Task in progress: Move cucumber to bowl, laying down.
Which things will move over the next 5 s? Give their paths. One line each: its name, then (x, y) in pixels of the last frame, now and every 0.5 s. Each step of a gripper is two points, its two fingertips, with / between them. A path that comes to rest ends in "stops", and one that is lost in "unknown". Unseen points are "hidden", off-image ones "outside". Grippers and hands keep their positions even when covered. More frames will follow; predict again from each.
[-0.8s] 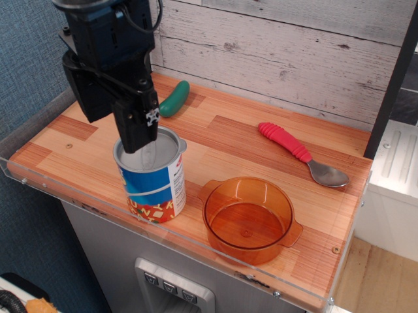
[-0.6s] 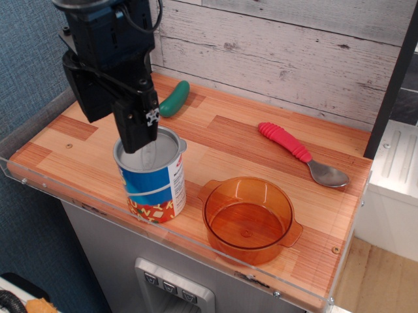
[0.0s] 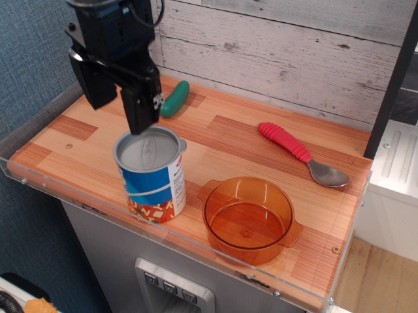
green toy cucumber: (175, 100) (175, 100) (175, 100) (175, 100) (172, 99) (170, 99) (165, 95) (160, 84) (181, 98) (201, 127) (218, 166)
black robot gripper: (103, 104)/(142, 129) (120, 76)/(158, 93) (138, 79)/(174, 92) (156, 88)/(189, 101) (160, 95)/(185, 104) (160, 99)/(179, 107) (154, 96)/(174, 104) (149, 85)/(171, 92) (170, 96)/(195, 107) (190, 124)/(217, 137) (207, 163)/(234, 179)

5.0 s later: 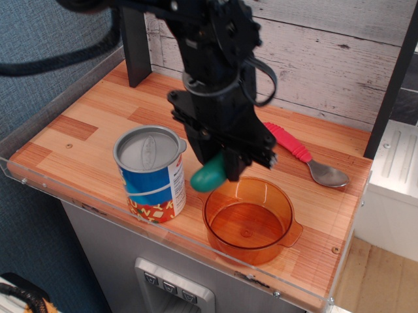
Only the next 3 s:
green toy cucumber: (218, 166) (227, 193) (234, 207) (247, 220) (256, 229) stops
black robot gripper: (207, 163)/(234, 179) (215, 189)/(242, 208) (222, 204)/(248, 223) (216, 201)/(252, 226) (195, 175)/(240, 203) (168, 131)/(214, 154) (168, 106)/(217, 127)

